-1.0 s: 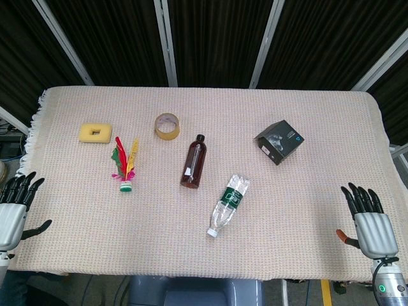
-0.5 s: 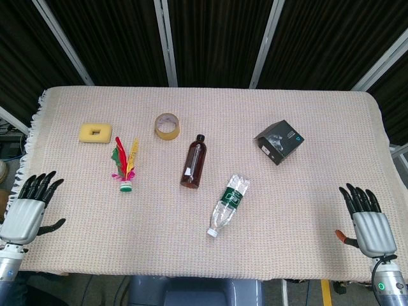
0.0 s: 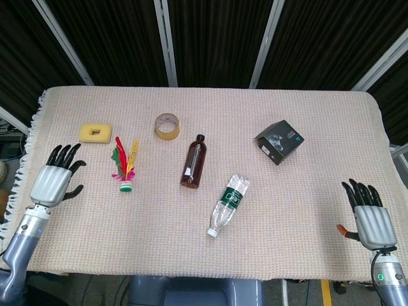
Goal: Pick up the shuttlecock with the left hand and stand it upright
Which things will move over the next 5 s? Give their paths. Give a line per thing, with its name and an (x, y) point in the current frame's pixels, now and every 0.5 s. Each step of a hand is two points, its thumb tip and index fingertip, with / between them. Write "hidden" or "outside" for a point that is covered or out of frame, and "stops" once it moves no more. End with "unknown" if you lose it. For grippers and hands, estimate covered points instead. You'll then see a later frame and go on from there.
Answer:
colorful feather shuttlecock: (126, 165) (126, 165) (126, 165) (130, 164) (140, 160) (143, 166) (128, 178) (112, 185) (112, 177) (106, 180) (115, 183)
left robot hand: (83, 186)/(86, 164) (95, 166)/(99, 149) (120, 167)/(127, 149) (122, 162)/(126, 153) (127, 158)/(130, 154) (129, 162)/(132, 159) (113, 175)/(116, 171) (95, 185)/(99, 181) (96, 176)/(100, 172) (92, 178)/(96, 175) (99, 182)/(117, 157)
right robot hand: (338, 226)/(342, 182) (343, 223)/(349, 180) (348, 219)/(356, 177) (353, 218)/(364, 175) (353, 218)/(363, 176) (352, 220)/(362, 177) (351, 222)/(360, 179) (346, 224)/(353, 180) (346, 225)/(353, 182) (347, 224)/(355, 180) (346, 226)/(352, 183)

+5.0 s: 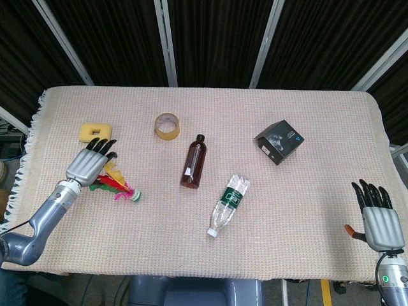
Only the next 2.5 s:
colorful feather shuttlecock: (115, 183) (127, 183) (163, 200) (163, 195) (180, 200) (185, 205)
left robot hand: (99, 182)/(117, 157) (119, 183)/(140, 145) (146, 193)/(164, 156) (154, 184)/(171, 147) (178, 190)/(197, 154) (187, 194)/(207, 157)

